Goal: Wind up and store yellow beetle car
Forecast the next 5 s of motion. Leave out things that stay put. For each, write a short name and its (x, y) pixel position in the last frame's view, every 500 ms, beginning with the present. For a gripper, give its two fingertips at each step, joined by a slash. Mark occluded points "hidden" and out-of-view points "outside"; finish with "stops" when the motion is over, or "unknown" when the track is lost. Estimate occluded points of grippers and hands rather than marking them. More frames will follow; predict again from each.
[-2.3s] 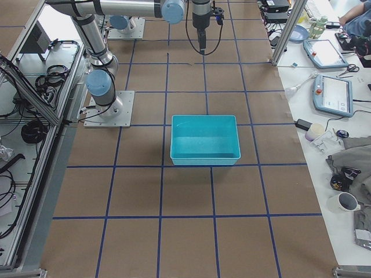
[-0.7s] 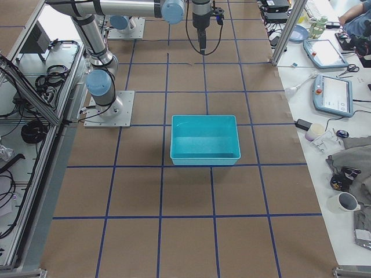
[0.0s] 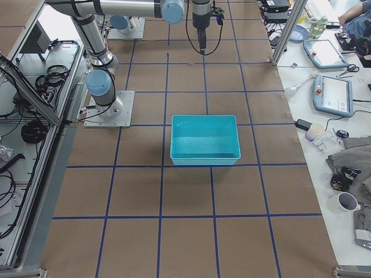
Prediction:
robot's left gripper: outside outside outside outside outside (205, 2)/(198, 8) (209, 14)/(198, 16) (210, 22)/(200, 23) (210, 25)/(199, 25) (209, 26)/(199, 26) (207, 27)/(200, 26)

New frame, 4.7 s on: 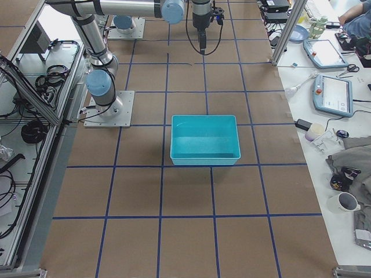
robot's left gripper: (208, 26)/(199, 26) (206, 27)/(201, 27) (206, 26)/(201, 26) (205, 24)/(200, 24) (205, 21)/(200, 21) (205, 19)/(200, 19) (208, 17)/(197, 17) (209, 16)/(198, 16) (211, 14)/(199, 15) outside/(205, 1) outside
robot's right gripper: (201, 43)/(202, 54) (201, 43)/(202, 54) (201, 43)/(202, 54) (201, 43)/(202, 54) (201, 43)/(202, 54) (201, 43)/(202, 54) (200, 42)/(202, 53) (201, 42)/(202, 53) (200, 43)/(202, 54) (201, 46)/(203, 57) (203, 52)/(208, 63)

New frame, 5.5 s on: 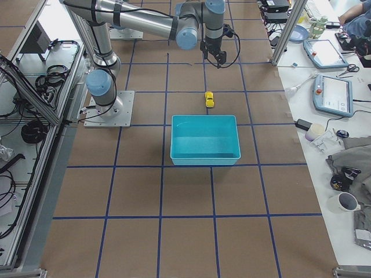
yellow toy beetle car: (209, 100) (209, 100) (209, 100) (209, 100) (209, 100) (214, 97) (221, 92) (227, 90) (219, 109) (211, 128) (206, 140)
robot's right gripper: (206, 60)/(219, 68) (205, 78)/(220, 82) (207, 91)/(222, 93) (207, 95)/(221, 97) (204, 96)/(218, 98) (205, 98)/(213, 100) (211, 93)/(219, 94) (223, 91)/(232, 92) (216, 116)/(225, 117) (205, 131)/(214, 132) (201, 139)/(209, 141)

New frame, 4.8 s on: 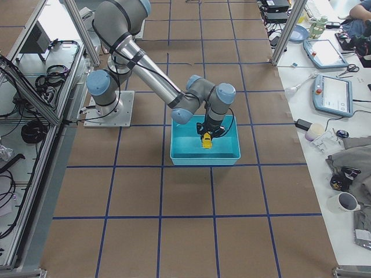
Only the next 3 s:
robot's right gripper: (201, 138)/(210, 139) (200, 137)/(212, 139) (203, 124)/(220, 128) (204, 95)/(217, 107) (211, 61)/(214, 75) (208, 44)/(208, 56) (205, 43)/(205, 55)

